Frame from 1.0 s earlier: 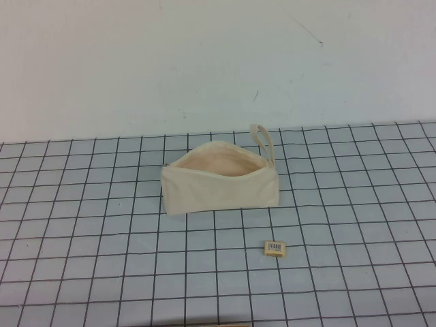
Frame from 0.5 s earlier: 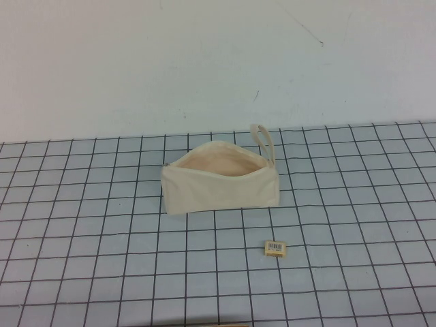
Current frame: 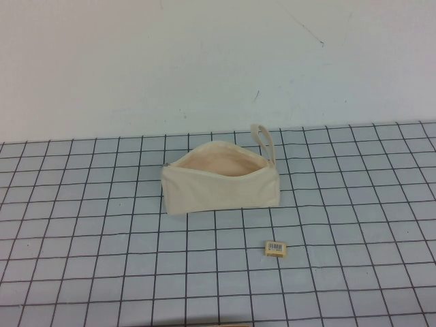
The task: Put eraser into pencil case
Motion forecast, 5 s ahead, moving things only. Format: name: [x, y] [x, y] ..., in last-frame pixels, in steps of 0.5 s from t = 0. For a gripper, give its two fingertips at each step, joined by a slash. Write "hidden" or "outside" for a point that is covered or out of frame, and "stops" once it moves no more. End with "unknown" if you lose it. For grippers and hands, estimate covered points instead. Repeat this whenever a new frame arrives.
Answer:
yellow eraser with barcode: [275, 249] [275, 249] [275, 249] [275, 249] [275, 249] [275, 249] [275, 249] [275, 249] [252, 194] [222, 125] hidden
robot's right gripper: outside outside outside outside outside [324, 264]/[328, 234] [276, 258]/[280, 232] [277, 255]/[279, 243] [280, 263]/[281, 252] [223, 136]/[229, 124] [222, 120]/[231, 100]

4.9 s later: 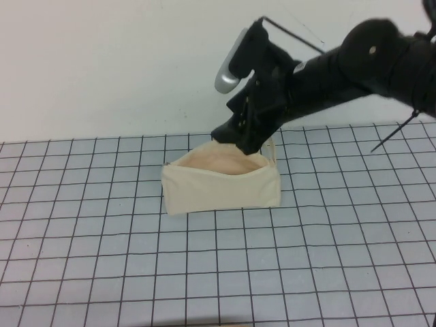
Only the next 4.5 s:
robot's right gripper: [217, 136]/[230, 110] [322, 43]/[323, 42] outside outside outside outside outside stops

